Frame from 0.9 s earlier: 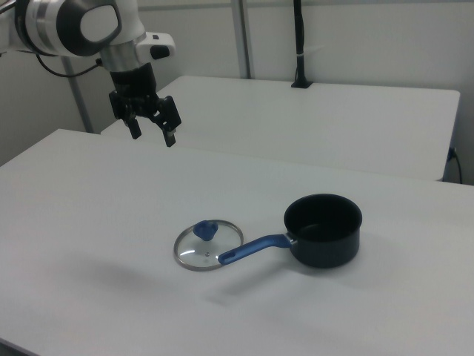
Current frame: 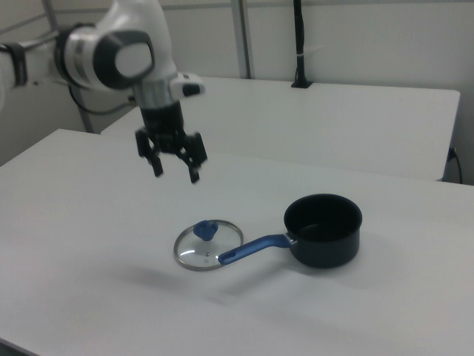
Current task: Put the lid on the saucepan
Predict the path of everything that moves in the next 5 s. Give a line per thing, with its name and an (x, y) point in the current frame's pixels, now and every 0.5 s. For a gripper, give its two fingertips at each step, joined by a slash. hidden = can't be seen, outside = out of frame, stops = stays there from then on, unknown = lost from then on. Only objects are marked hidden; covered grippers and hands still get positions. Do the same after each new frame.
glass lid with blue knob: (209, 243) (210, 238) (210, 232) (211, 227) (248, 218) (287, 208) (319, 202) (321, 209) (322, 215) stops
gripper: (192, 178)/(159, 173) (212, 232)/(185, 224) (215, 237)/(190, 229) (220, 226)/(204, 221) (258, 167)/(239, 164) (317, 185)/(295, 183) (333, 196)/(311, 195) (334, 205)/(311, 206) (340, 194)/(305, 194) (268, 151)/(239, 144) (177, 147)/(151, 138)

